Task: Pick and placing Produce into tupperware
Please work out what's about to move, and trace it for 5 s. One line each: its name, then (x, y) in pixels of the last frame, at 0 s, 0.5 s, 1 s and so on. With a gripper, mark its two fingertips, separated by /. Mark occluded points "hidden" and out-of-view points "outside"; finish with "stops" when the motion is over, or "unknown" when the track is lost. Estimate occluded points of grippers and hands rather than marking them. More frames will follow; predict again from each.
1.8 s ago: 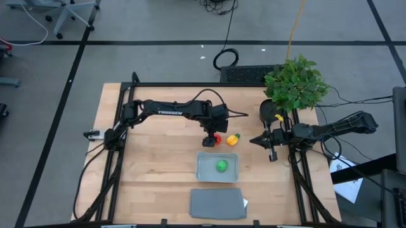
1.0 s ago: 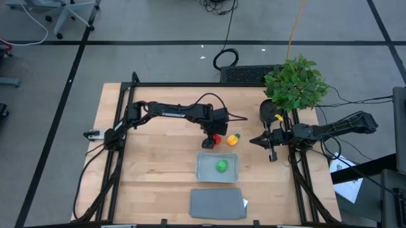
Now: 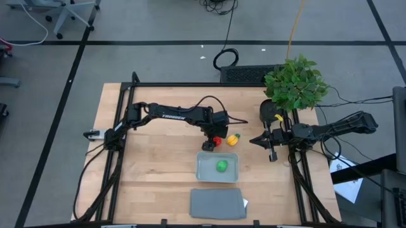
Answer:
red toy tomato: (216, 141) (217, 140) (217, 138) (218, 137) (220, 136) (219, 143) (218, 150) (213, 159) (210, 162) stops
robot's left gripper: (219, 135)/(216, 146) (219, 137)/(217, 144) (219, 136)/(217, 144) (220, 133)/(218, 141) (224, 131)/(221, 140) (222, 136)/(219, 145) (222, 145)/(218, 155) (219, 154)/(214, 163) (215, 157)/(209, 165) stops

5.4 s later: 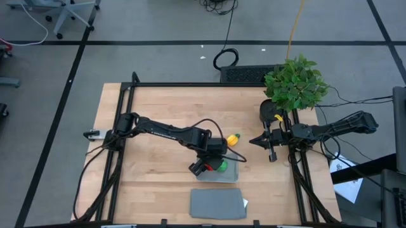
robot's left gripper: (217, 162)/(210, 169) (215, 161)/(209, 168) (215, 161)/(208, 168) (215, 161)/(208, 168) (215, 160)/(207, 168) (215, 159)/(207, 168) (215, 156)/(207, 165) (214, 159)/(213, 160) (214, 145)/(213, 145) (202, 126)/(202, 126) (194, 123)/(194, 123)

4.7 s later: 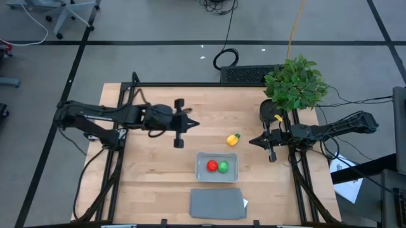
robot's left gripper: (200, 122)/(200, 122) (191, 122)/(191, 122) (173, 117)/(173, 117) (173, 117)/(173, 117) (171, 126)/(171, 126) (167, 126)/(167, 126) stops
robot's right gripper: (249, 142)/(249, 142) (249, 141)/(249, 141) (249, 141)/(249, 141) (250, 141)/(250, 141) (250, 140)/(250, 140) (250, 142)/(250, 142) (250, 142)/(250, 142) (250, 142)/(250, 142) (250, 142)/(250, 142) (247, 142)/(247, 142) (235, 142)/(235, 142)

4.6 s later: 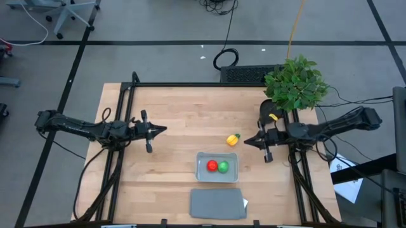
robot's right gripper: (245, 142)/(245, 142) (233, 142)/(233, 142) (228, 137)/(228, 137) (226, 122)/(226, 122) (226, 123)/(226, 123) (228, 123)/(228, 122) (230, 130)/(227, 120) (231, 131)/(228, 120) (234, 135)/(228, 125) (234, 143)/(227, 133) (233, 145)/(226, 136)

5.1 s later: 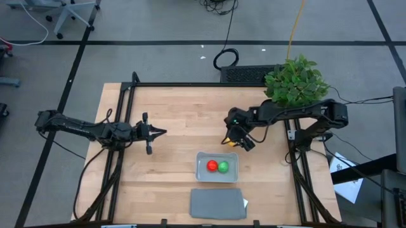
yellow toy bell pepper: (232, 141) hidden hidden hidden hidden hidden hidden (234, 137) (231, 139) (228, 146) (227, 154)
robot's right gripper: (232, 146)/(226, 136) (233, 147)/(226, 138) (232, 148)/(226, 140) (232, 146)/(227, 140) (232, 146)/(228, 141) (232, 147)/(228, 141) (231, 144)/(227, 138) (231, 143)/(227, 136) (229, 145)/(225, 138) (225, 153)/(221, 146) (226, 160)/(221, 153)

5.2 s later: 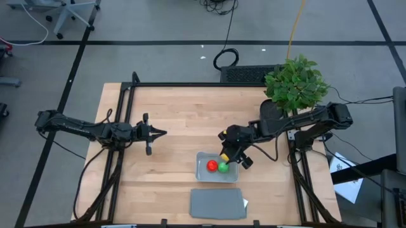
yellow toy bell pepper: (226, 156) (228, 162) (230, 167) (232, 173) (234, 175) (234, 175) (231, 173) (225, 167) stops
robot's right gripper: (226, 162)/(220, 155) (228, 170)/(222, 164) (230, 176)/(224, 169) (232, 179)/(225, 173) (235, 183)/(228, 176) (235, 183)/(228, 176) (229, 177)/(223, 170) (223, 171)/(217, 165) (225, 172)/(219, 167) stops

